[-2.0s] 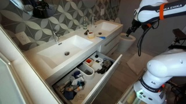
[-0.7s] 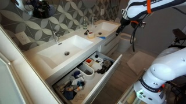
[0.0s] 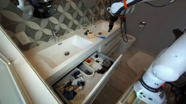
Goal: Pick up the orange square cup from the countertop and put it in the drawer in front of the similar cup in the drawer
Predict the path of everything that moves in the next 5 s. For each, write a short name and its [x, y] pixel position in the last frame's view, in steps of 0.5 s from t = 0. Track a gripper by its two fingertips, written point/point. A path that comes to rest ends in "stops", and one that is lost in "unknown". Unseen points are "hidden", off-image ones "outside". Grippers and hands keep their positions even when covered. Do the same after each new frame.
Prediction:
gripper: [110, 27]/[109, 32] [102, 27]/[102, 31] [102, 27]/[102, 31] [100, 27]/[101, 32] [98, 28]/[100, 32] [94, 30]/[97, 34] [93, 32]/[95, 35] [92, 33]/[95, 36] [91, 33]/[94, 37] [92, 35]/[94, 37] [93, 36]/[93, 36]

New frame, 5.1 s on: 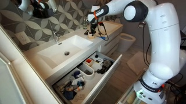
orange square cup: [92, 35] [91, 35] [92, 35] [94, 38] [95, 42] [94, 43] [95, 47] [100, 57] [99, 61] [98, 62] [97, 64]
gripper: [93, 36]/[93, 36] [93, 35]/[93, 36] [93, 34]/[93, 34] [96, 37]/[96, 37] [97, 43]/[98, 43] [96, 42]/[96, 43] [98, 47]/[98, 47] [103, 57]/[103, 57] [102, 61]/[102, 61] [101, 62]/[102, 62] [100, 64]/[101, 64]

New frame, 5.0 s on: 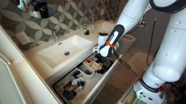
orange square cup: [97, 64] [96, 65] [95, 66] stops
gripper: [100, 64]/[101, 64] [99, 65]/[99, 65] [97, 65]/[97, 66] [96, 66]/[96, 67] [95, 66]/[96, 67] [93, 63]/[97, 66] [93, 60]/[98, 65] [93, 57]/[98, 62] [96, 58]/[101, 63] [97, 57]/[101, 63] [100, 56]/[103, 62]

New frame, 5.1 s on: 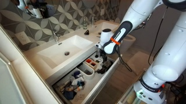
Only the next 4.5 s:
gripper: [101, 56]/[104, 62] [101, 60]/[102, 63] [100, 64]/[100, 65] [98, 65]/[98, 65] [97, 64]/[97, 64] [96, 64]/[96, 64] [98, 64]/[98, 64] [99, 59]/[100, 60] [100, 54]/[99, 58] [103, 47]/[101, 52]

